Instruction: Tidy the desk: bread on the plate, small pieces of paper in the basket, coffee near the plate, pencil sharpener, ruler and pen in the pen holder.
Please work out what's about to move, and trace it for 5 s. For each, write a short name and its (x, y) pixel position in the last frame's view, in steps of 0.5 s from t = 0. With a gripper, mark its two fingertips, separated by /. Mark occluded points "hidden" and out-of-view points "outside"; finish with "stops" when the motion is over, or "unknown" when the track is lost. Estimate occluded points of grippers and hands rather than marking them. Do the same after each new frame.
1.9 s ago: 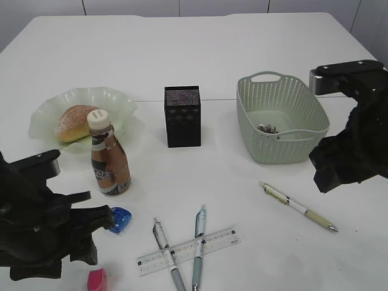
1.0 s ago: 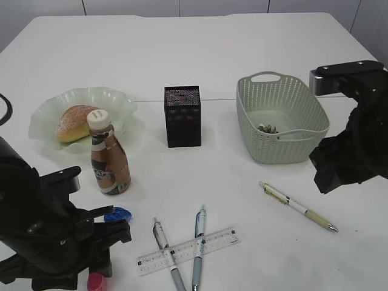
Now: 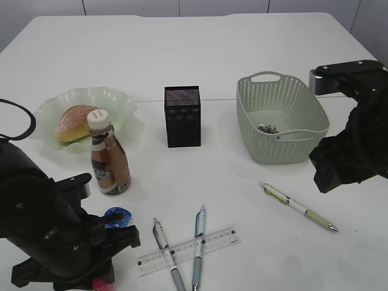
pink pencil sharpener: (103, 286) (111, 268) (131, 190) (127, 120) (145, 93) (164, 67) (172, 84) hidden hidden hidden hidden
robot's left gripper: (95, 284)/(109, 279) (100, 272)/(114, 268) (127, 192)/(138, 187) (122, 98)/(132, 93) (153, 54)/(162, 49) (165, 63)/(173, 58) (173, 83)/(181, 78) (173, 86)/(189, 76) (153, 66)/(173, 60) (126, 91)/(148, 91) (94, 85)/(120, 89)
robot's right gripper: (323, 186)/(352, 177) (323, 185)/(352, 176) (323, 185)/(353, 176) (323, 185)/(353, 176) (325, 188)/(355, 179) (328, 188)/(357, 179) (331, 187)/(361, 176) (331, 182)/(360, 171) (331, 182)/(360, 171) (330, 182)/(360, 171) (333, 187)/(362, 176)

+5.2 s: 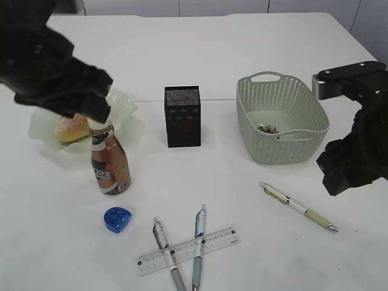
robot's left gripper: (78, 112)/(105, 116) (70, 205)/(94, 213) (87, 198)/(109, 207) (107, 208)/(130, 221) (105, 216)/(133, 233) (109, 212)/(137, 227) (109, 209)/(137, 222) (104, 218)/(132, 232) (101, 223)/(129, 238) (101, 226)/(129, 241) (108, 221)/(136, 236)
robot's right gripper: (333, 188)/(362, 177) (329, 191)/(359, 181) (329, 191)/(359, 182) (329, 191)/(359, 182) (327, 188)/(356, 179) (326, 188)/(356, 178) (326, 188)/(356, 178) (327, 187)/(357, 178) (325, 185)/(355, 175) stops

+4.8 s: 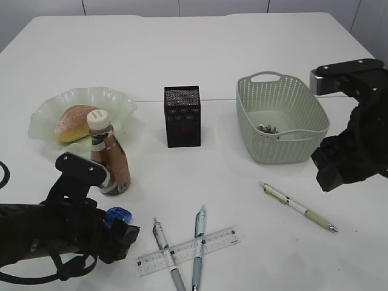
blue pencil sharpener: (118, 219) (119, 219) (122, 219) (123, 219) (123, 218) (124, 218) (124, 218) (126, 219) (129, 217) (129, 205) (129, 180)
robot's left gripper: (108, 220)/(136, 236) (108, 222)/(136, 236) (109, 225)/(135, 242) (111, 222)/(137, 242) (114, 213)/(141, 233) (115, 211)/(141, 231) (115, 216)/(140, 235) (118, 216)/(138, 231) (120, 217)/(135, 229) (121, 208)/(137, 220) (122, 186)/(138, 197)

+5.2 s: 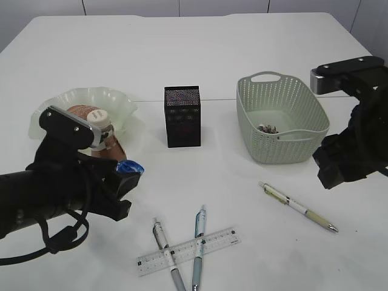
blue pencil sharpener: (129, 170) (133, 126) (152, 54) (168, 54) (177, 64) (182, 82) hidden hidden hidden hidden hidden
robot's left gripper: (121, 171)/(138, 181) (125, 129)/(143, 139) (147, 57)/(167, 64) (167, 48)/(185, 54) (174, 69)/(190, 76) (174, 72)/(193, 79) (171, 69)/(194, 78) (147, 22)/(171, 31) (14, 82)/(41, 92) outside outside
robot's right gripper: (327, 181)/(356, 171) (326, 180)/(355, 170) (326, 180)/(355, 170) (327, 180)/(356, 170) (327, 181)/(356, 171) (327, 181)/(356, 171) (327, 181)/(356, 171) (327, 181)/(356, 171) (328, 182)/(357, 172) (314, 193)/(337, 176) (237, 199)/(247, 168)

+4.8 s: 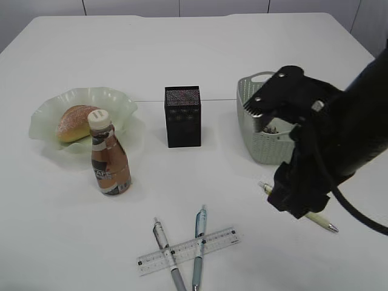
clear plastic ruler: (189, 251) (189, 251) (189, 251) (189, 251) (189, 251) (189, 251) (190, 250) (192, 250) (191, 251) (188, 238) (196, 180)
robot's right gripper: (281, 202)/(296, 176) (206, 217)/(208, 183) (170, 250)/(165, 218) (152, 290)/(145, 257) (149, 277)/(142, 246) (151, 282)/(145, 252) (152, 273)/(148, 255) (152, 274)/(149, 256) (155, 280)/(150, 255) (154, 276)/(150, 259) (148, 182)/(149, 165)

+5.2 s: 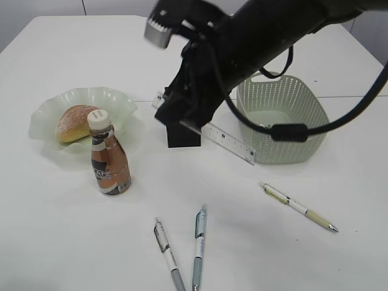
clear plastic ruler: (204, 128) (205, 67) (191, 59) (181, 63) (179, 97) (177, 107) stops
robot's right gripper: (166, 114)/(171, 101) (188, 14)/(197, 7) (170, 34)/(177, 27) (165, 37)/(172, 31) (166, 53)/(176, 44) (180, 31)/(194, 26) (240, 36)/(258, 32) (289, 63)/(311, 57) (314, 176)/(332, 162) (295, 193)/(307, 177) (286, 203)/(296, 188)

